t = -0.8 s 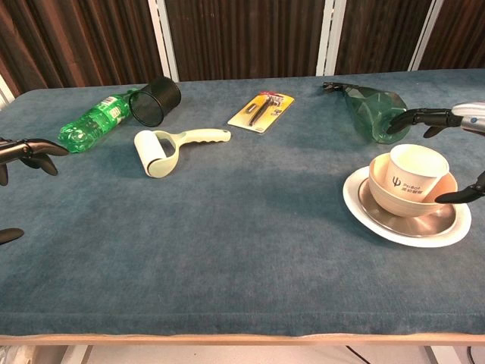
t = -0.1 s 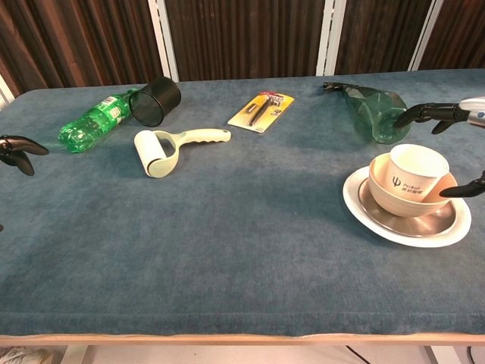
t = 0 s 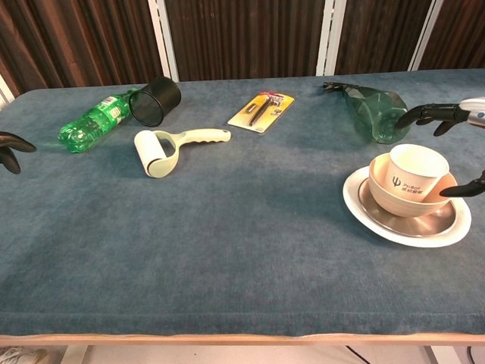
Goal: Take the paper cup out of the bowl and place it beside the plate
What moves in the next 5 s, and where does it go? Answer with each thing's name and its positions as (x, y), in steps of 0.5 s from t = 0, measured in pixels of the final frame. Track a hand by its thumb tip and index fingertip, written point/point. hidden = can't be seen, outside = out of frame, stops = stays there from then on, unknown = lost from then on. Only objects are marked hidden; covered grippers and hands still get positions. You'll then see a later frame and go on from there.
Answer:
white paper cup: (414, 176) (414, 177) (416, 178) (424, 180) (439, 161) hidden hidden hidden hidden hidden hidden
beige bowl: (411, 186) (412, 186) (414, 187) (420, 189) stops
right robot hand: (441, 193)/(396, 127) (436, 193)/(396, 138) (433, 193)/(399, 149) (435, 190)/(415, 156) (451, 168)/(434, 134) outside outside outside outside outside outside

